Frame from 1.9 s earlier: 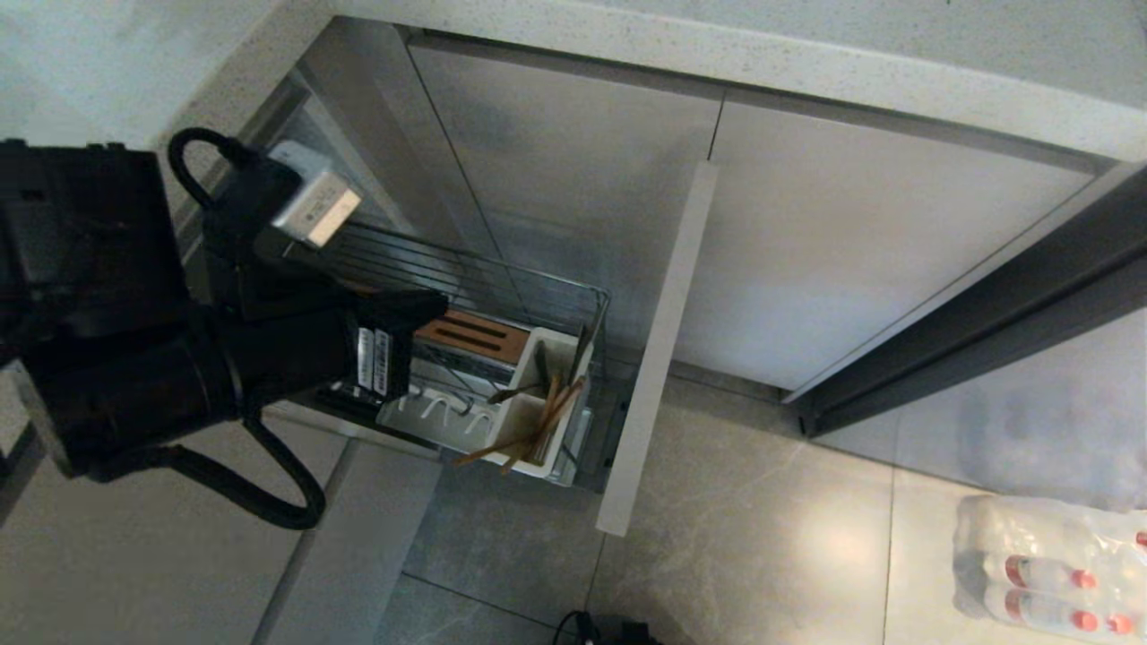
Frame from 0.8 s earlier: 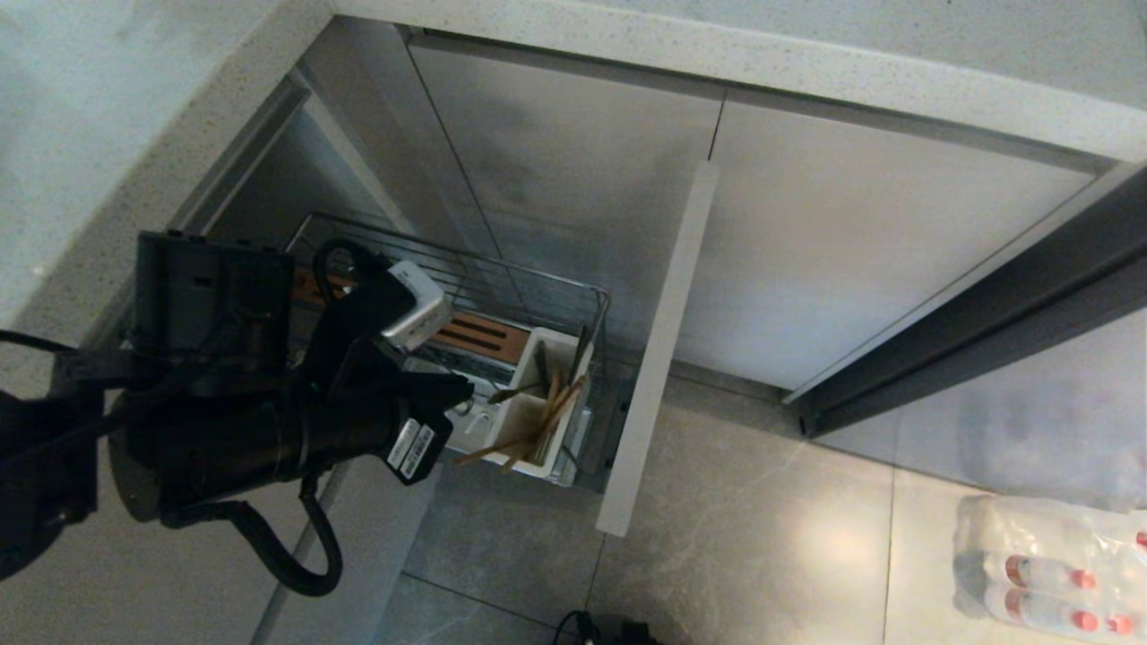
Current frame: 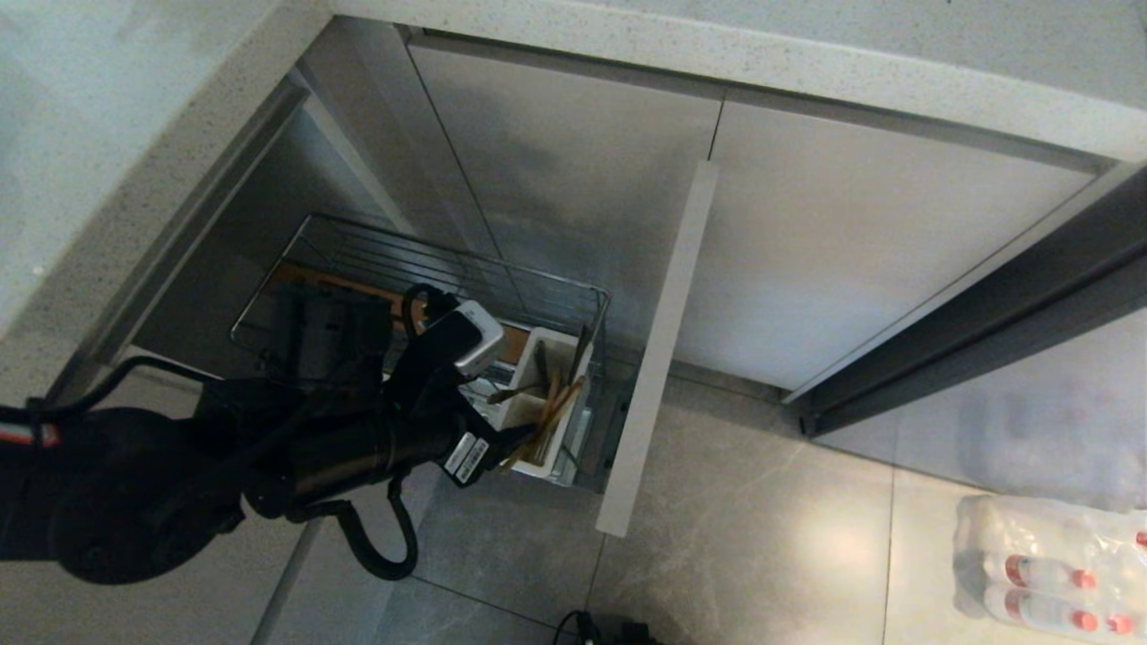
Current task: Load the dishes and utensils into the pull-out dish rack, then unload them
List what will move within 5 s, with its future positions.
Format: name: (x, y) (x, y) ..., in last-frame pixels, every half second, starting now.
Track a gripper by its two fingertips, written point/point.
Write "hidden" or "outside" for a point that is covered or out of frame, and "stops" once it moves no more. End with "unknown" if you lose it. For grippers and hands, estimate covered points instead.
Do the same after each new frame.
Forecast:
pull-out dish rack: (487, 346) (487, 346) (487, 346) (487, 346) (487, 346) (487, 346) (478, 342) (455, 334) (429, 327) stops
metal fork: (522, 389) (522, 389) (522, 389) (522, 389) (523, 391) (521, 390) (503, 357) (466, 320) (439, 287) (382, 219) (299, 124)
wooden chopstick: (498, 448) hidden hidden (498, 448) (498, 448) (498, 448) (490, 442) (456, 431) (423, 425) stops
wooden chopstick: (547, 412) (547, 412) (547, 412) (547, 412) (547, 412) (547, 412) (537, 408) (507, 396) (481, 381) stops
robot's left gripper: (477, 373)/(529, 427) (482, 376)/(541, 437) (482, 362)/(546, 422) (487, 371)/(542, 424) (513, 397)/(515, 399) (512, 394)/(514, 396) (484, 350)/(486, 352) (444, 299)/(446, 301) (427, 278)/(430, 280) (375, 217)/(379, 219) (150, 19)/(155, 21)

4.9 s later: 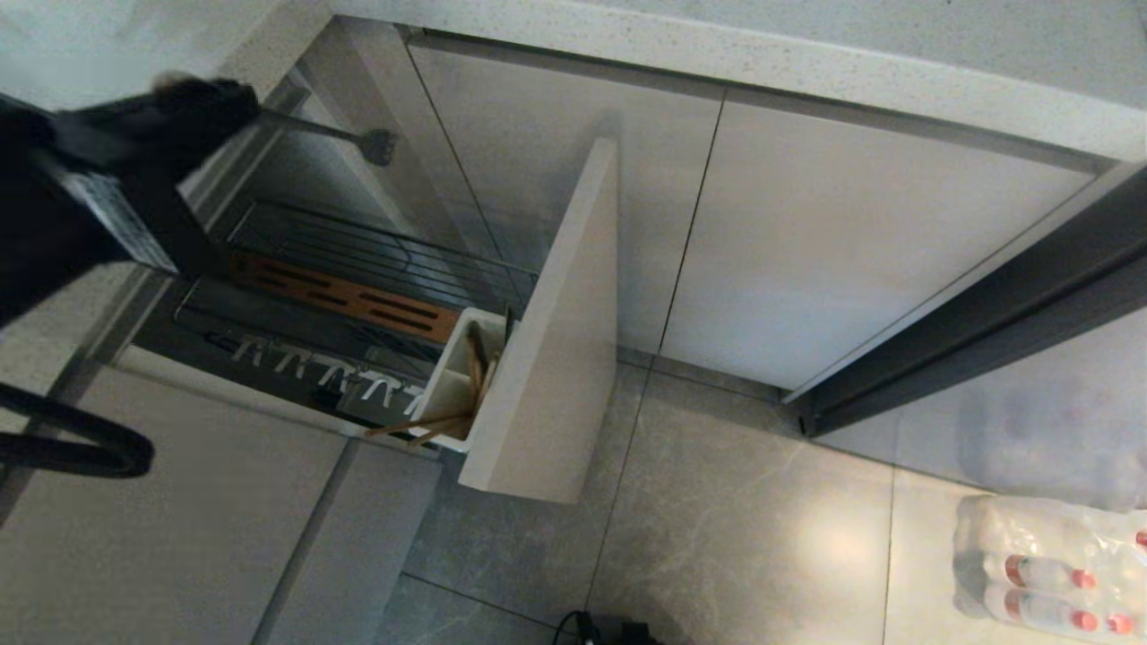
robot's left gripper: (239, 90)/(244, 91) outside outside outside outside outside outside outside outside outside outside

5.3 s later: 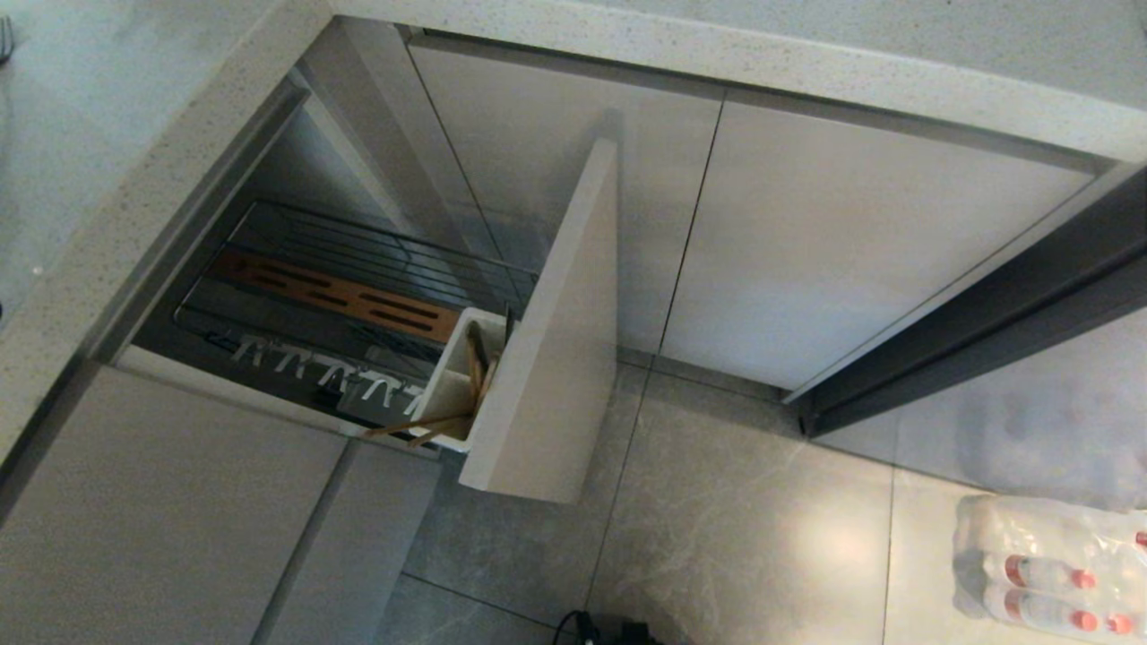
robot's left gripper: outside outside outside outside outside (121, 221)/(124, 221) (318, 356)/(320, 355) (391, 409)/(393, 409) (407, 429)/(409, 428) (386, 433)/(441, 430) (400, 440)/(478, 429)

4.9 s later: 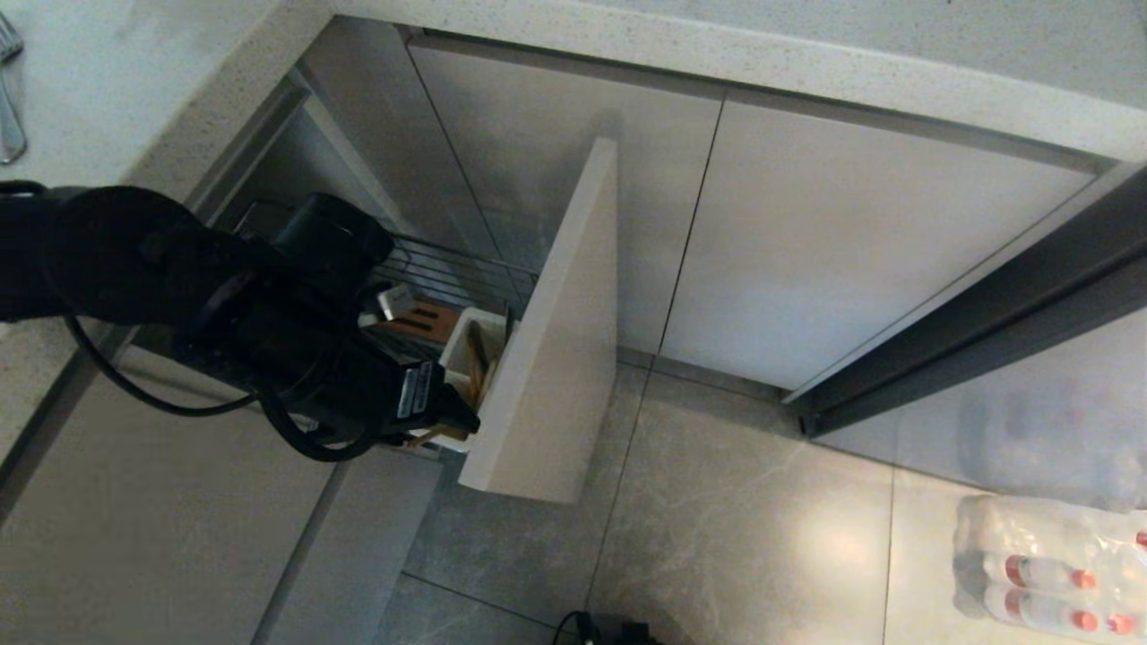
wooden chopstick: (419, 425) (419, 425) (419, 428) (418, 428) (419, 430) (422, 434) (419, 424) (415, 414) (395, 393) (404, 400) (410, 417)
wooden chopstick: (479, 378) (475, 382) (473, 394) (469, 394) (466, 393) (458, 388) (456, 386) (453, 383) (453, 382) (448, 370) (446, 368)
robot's left gripper: (400, 437)/(474, 427) (402, 448)/(486, 438) (392, 443)/(480, 430) (394, 448)/(483, 435) (408, 451)/(469, 443) (437, 448)/(441, 447) (436, 443)/(440, 443) (412, 416)/(417, 416) (384, 389)/(388, 388) (340, 357)/(342, 357) (341, 360)/(344, 360)

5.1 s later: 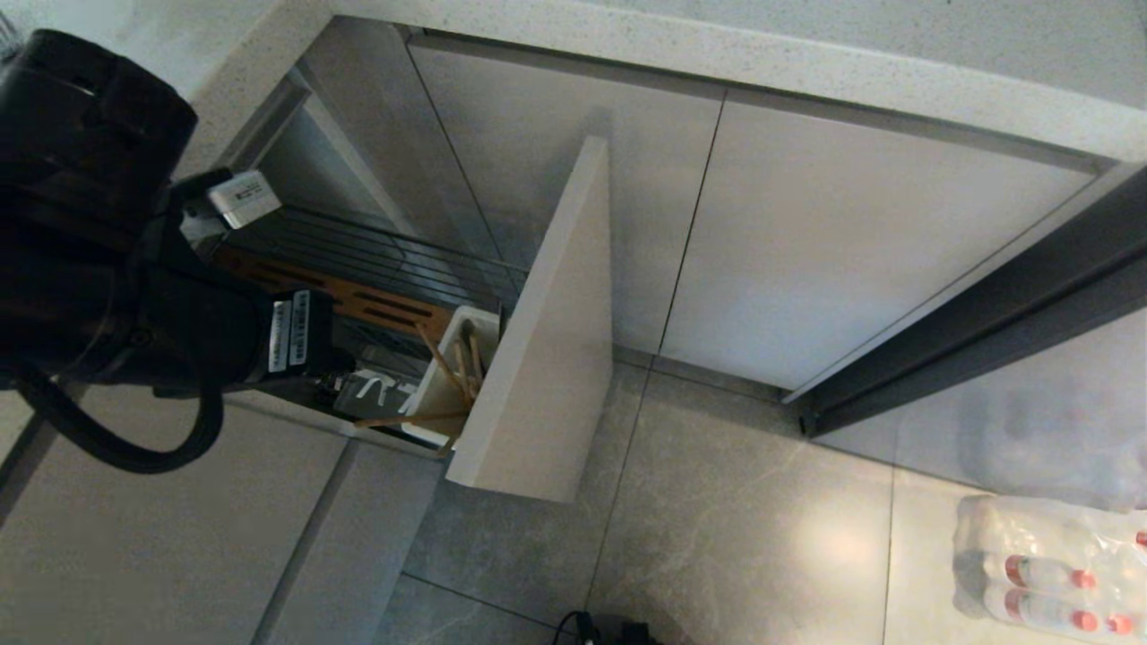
wooden chopstick: (446, 367) (446, 367) (446, 367) (448, 369) (455, 373) (457, 373) (457, 373) (460, 374) stops
robot's left gripper: (343, 363)/(346, 363) (340, 383)/(397, 377) (352, 374)/(435, 363) (363, 355)/(452, 340) (373, 349)/(462, 332) (377, 351)/(467, 333) (373, 347)/(464, 328) (366, 343)/(458, 323) (377, 339)/(466, 317) (383, 342)/(470, 319) (401, 336)/(453, 322)

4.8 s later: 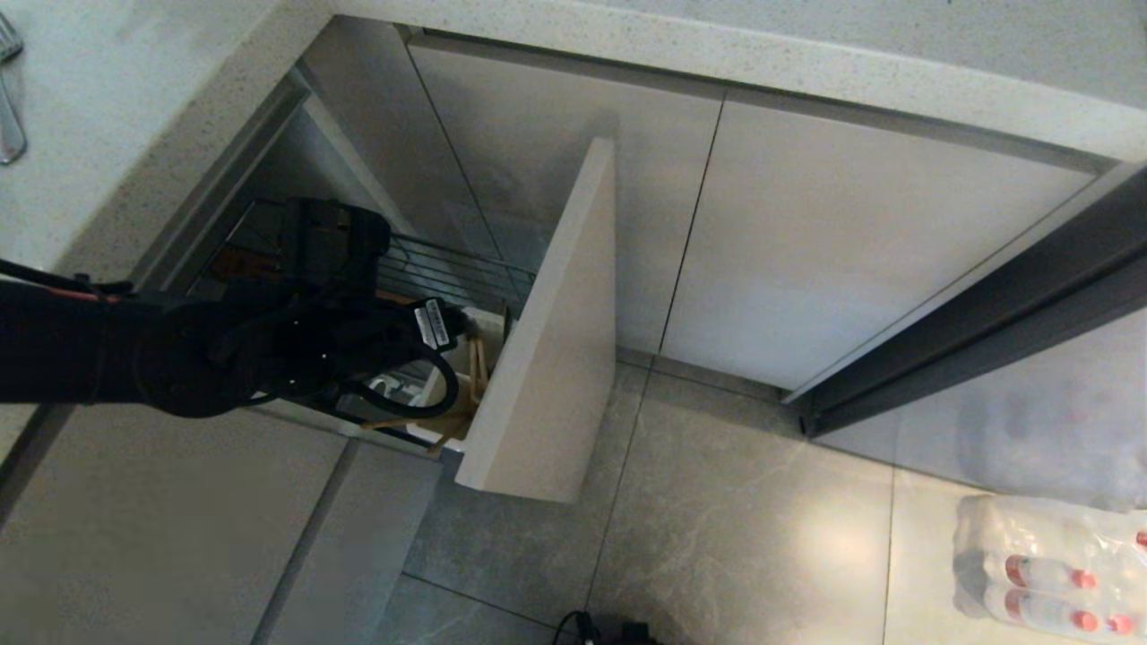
wooden chopstick: (470, 371) (465, 373) (454, 363) (408, 320) (322, 232) (183, 119) (38, 13) hidden hidden hidden hidden
robot's left gripper: (389, 340)/(464, 321) (423, 330)/(429, 328) (417, 319)/(423, 317) (348, 229)/(355, 226) (230, 112)/(237, 107) outside outside stops

